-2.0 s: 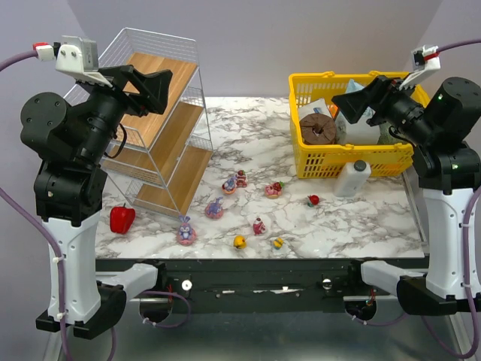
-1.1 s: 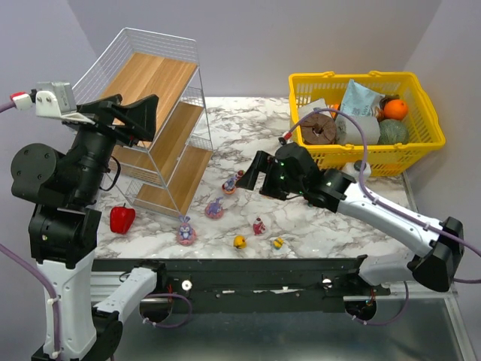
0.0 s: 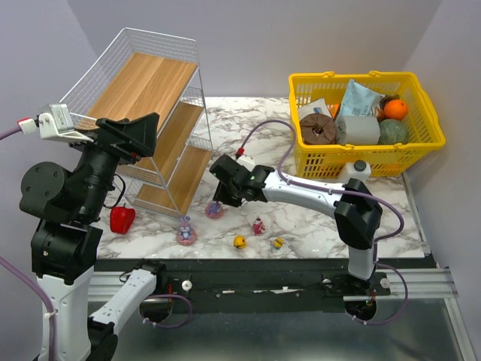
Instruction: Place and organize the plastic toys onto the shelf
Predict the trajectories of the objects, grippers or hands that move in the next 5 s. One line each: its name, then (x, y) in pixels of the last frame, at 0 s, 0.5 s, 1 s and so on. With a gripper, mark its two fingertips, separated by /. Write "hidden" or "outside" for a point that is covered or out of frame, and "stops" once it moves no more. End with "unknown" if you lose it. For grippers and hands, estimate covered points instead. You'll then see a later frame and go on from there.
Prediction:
purple bunny lying on pink donut: (214, 209) (213, 210) (199, 203) (181, 199) (178, 199) stops
purple bunny sitting on pink base: (186, 232) (186, 232) (186, 232) (186, 232) (186, 232) (186, 232) (186, 232) (186, 232) (186, 232) hidden (214, 230)
robot's left gripper: (128, 118)/(156, 112) (127, 118)/(155, 112) (127, 118)/(155, 112) (123, 117)/(151, 109) (121, 117)/(150, 109) (120, 118)/(150, 110) (118, 118)/(148, 110) (117, 126)/(147, 117) (120, 139)/(150, 136) (126, 139)/(156, 142) (131, 135)/(162, 139)
robot's right gripper: (215, 199)/(223, 202) (218, 201)/(218, 201) (204, 194)/(204, 194) (186, 191)/(186, 191) (182, 191)/(182, 191) (178, 188)/(184, 193) (179, 187)/(191, 195) (191, 193)/(209, 202) (180, 231)/(202, 226) (180, 237)/(198, 228) (202, 237)/(214, 228)

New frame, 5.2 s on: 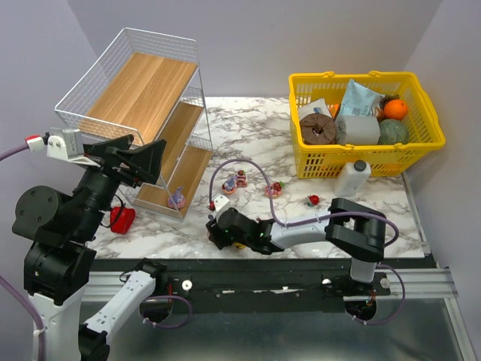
purple bunny sitting on pink base: (214, 230) hidden hidden hidden hidden hidden hidden hidden (196, 181) (194, 179) (191, 176)
robot's left gripper: (134, 134)/(164, 138) (143, 125)/(172, 129) (143, 119)/(173, 123) (142, 119)/(173, 122) (139, 135)/(171, 142) (136, 141)/(167, 149) (135, 140)/(167, 148) stops
robot's right gripper: (212, 235)/(223, 226) (219, 231)/(231, 215) (211, 228)/(224, 215) (213, 224)/(222, 216) (205, 214)/(214, 205) (200, 192)/(209, 183) (191, 185)/(200, 176) (186, 180)/(194, 171) (191, 186)/(199, 177) (189, 185)/(197, 176) (184, 182)/(192, 175)

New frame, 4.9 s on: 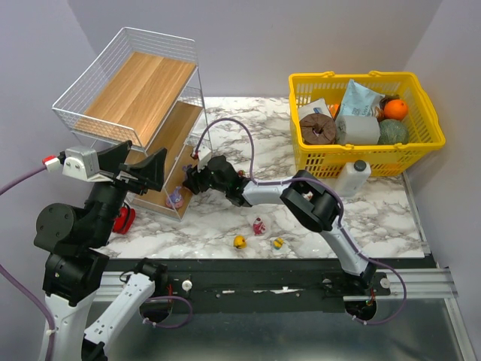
robot's left gripper: (132, 140)/(164, 146) (132, 140)/(164, 146) (132, 140)/(164, 146) (130, 141)/(163, 147) (130, 141)/(163, 147) (129, 142)/(162, 148) (128, 142)/(161, 149) (126, 145)/(159, 151) (123, 151)/(156, 157) (124, 163)/(156, 168) (120, 165)/(152, 169)
robot's right gripper: (184, 183)/(193, 175) (182, 180)/(193, 173) (182, 181)/(195, 172) (181, 176)/(192, 169) (180, 177)/(189, 171) (176, 171)/(183, 167) (179, 176)/(190, 169) (183, 168)/(196, 162) (208, 158)/(224, 158) (225, 181)/(241, 187) (225, 178)/(234, 183)

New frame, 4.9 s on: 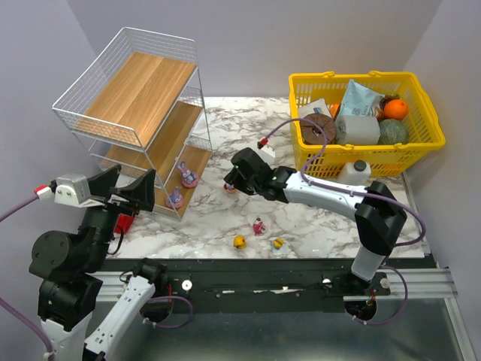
purple bunny in orange cup: (231, 184) (230, 184) (229, 184) (220, 174) (206, 160) (204, 160) (203, 158) stops
robot's left gripper: (121, 164)/(153, 168) (117, 170)/(148, 173) (116, 171)/(147, 174) (115, 171)/(147, 173) (114, 171)/(146, 173) stops
robot's right gripper: (226, 178)/(236, 184) (227, 179)/(233, 183) (231, 181)/(232, 181) (223, 167)/(223, 167) (206, 158)/(206, 158) (205, 157)/(205, 157) (204, 153)/(204, 153) (201, 151)/(203, 152) (196, 148)/(201, 151) (196, 152)/(206, 156) (198, 143)/(213, 146)

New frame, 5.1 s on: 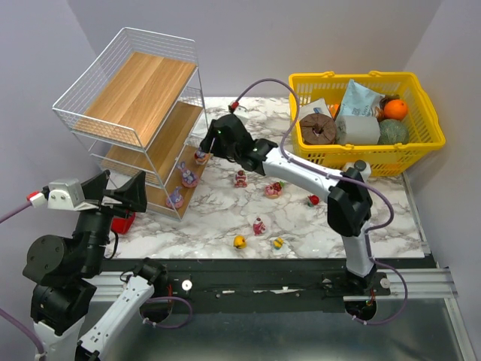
pink bear cake toy: (240, 179) (240, 179) (240, 179) (240, 179) (240, 179) (225, 169) (203, 159) hidden hidden hidden hidden
robot's right gripper: (202, 145)/(217, 148) (228, 167)/(245, 169) (231, 176)/(247, 177) (234, 174)/(244, 174) (235, 174)/(244, 174) (220, 169)/(229, 167) (185, 156)/(196, 153) (164, 163)/(175, 161) (159, 162)/(170, 159) (156, 159)/(167, 157) (155, 158)/(166, 156)

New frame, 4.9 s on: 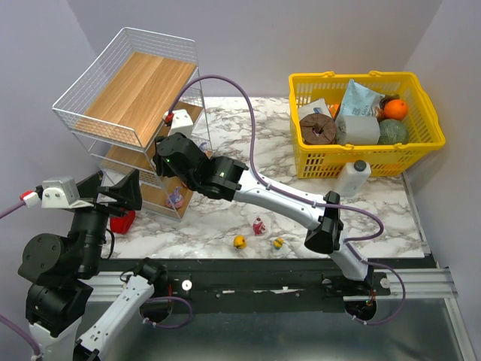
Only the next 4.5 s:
robot's right gripper: (155, 158)/(166, 156) (154, 158)/(167, 155) (152, 156)/(168, 152) (152, 162)/(169, 157) (172, 163)/(173, 163) (172, 162)/(172, 162) (168, 161)/(168, 161) (165, 163)/(165, 163) (197, 173)/(204, 172) (253, 226)/(276, 217)

